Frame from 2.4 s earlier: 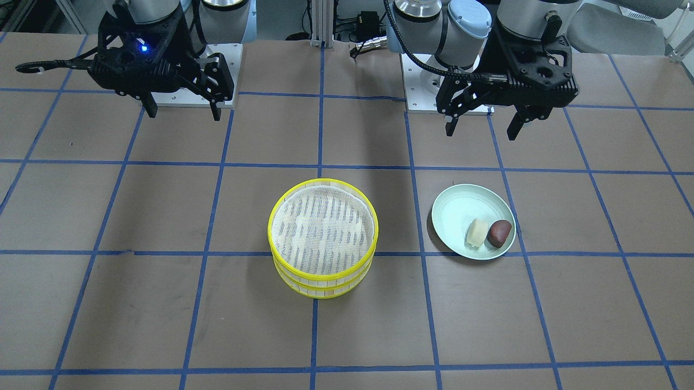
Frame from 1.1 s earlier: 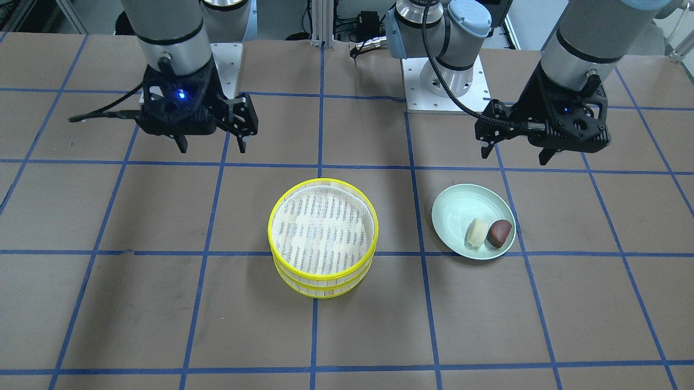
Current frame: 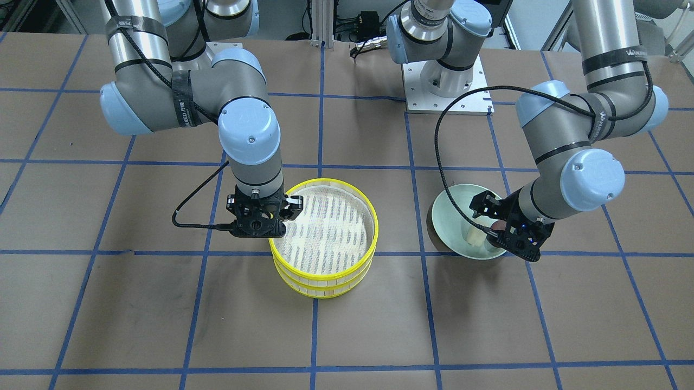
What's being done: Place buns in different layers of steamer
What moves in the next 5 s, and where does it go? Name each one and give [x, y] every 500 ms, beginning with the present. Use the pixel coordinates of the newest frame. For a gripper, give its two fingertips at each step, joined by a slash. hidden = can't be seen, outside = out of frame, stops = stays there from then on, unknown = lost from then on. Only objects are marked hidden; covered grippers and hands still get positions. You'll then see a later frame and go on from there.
yellow-rimmed steamer layer: [323, 233] [315, 219] [262, 189] [202, 156] [195, 152] [194, 152] [193, 152] [195, 152] [230, 168] [275, 194] [314, 220]
white bun: [476, 233] [476, 233] hidden hidden hidden hidden hidden [350, 246] [350, 246] hidden hidden
robot's left gripper: [515, 230]/[479, 212] [507, 239]/[473, 222] [496, 240]/[467, 227] [483, 236]/[476, 232] [477, 241]/[474, 240] [404, 244]/[401, 244] [341, 235]/[338, 235] [337, 233]/[318, 231] [400, 244]/[360, 240] [503, 245]/[461, 235] [519, 233]/[483, 217]
robot's right gripper: [284, 222]/[258, 222] [263, 216]/[259, 216] [194, 174]/[189, 174] [136, 155]/[132, 155] [132, 153]/[128, 154] [131, 153]/[126, 154] [132, 153]/[127, 154] [134, 153]/[129, 154] [157, 163]/[153, 163] [244, 199]/[239, 199] [270, 217]/[266, 217]

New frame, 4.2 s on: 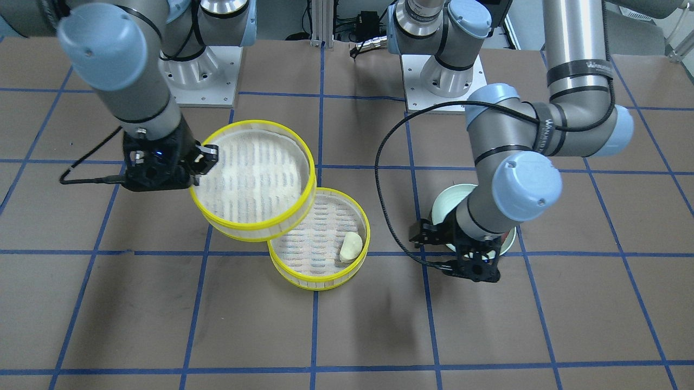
yellow-rimmed steamer layer: [254, 180] [293, 206] [319, 225] stops
brown bun: hidden hidden [499, 233] [498, 233] [495, 234] [476, 233] [451, 231] [416, 226] [382, 220] [348, 215] [345, 216]
robot's left gripper: [457, 248]/[415, 242] [515, 240]/[476, 226] [520, 231]/[484, 214] [513, 232]/[481, 216] [501, 228]/[491, 223] [496, 232]/[491, 230] [452, 227]/[448, 227] [366, 209]/[362, 209] [340, 203]/[329, 204] [359, 205]/[319, 205] [422, 209]/[377, 206]
robot's right gripper: [196, 180]/[191, 181] [268, 211]/[264, 211] [268, 219]/[264, 219] [267, 222]/[264, 221] [268, 222]/[263, 222] [279, 199]/[241, 198] [260, 100]/[203, 99] [219, 98]/[158, 99] [204, 100]/[143, 101] stops

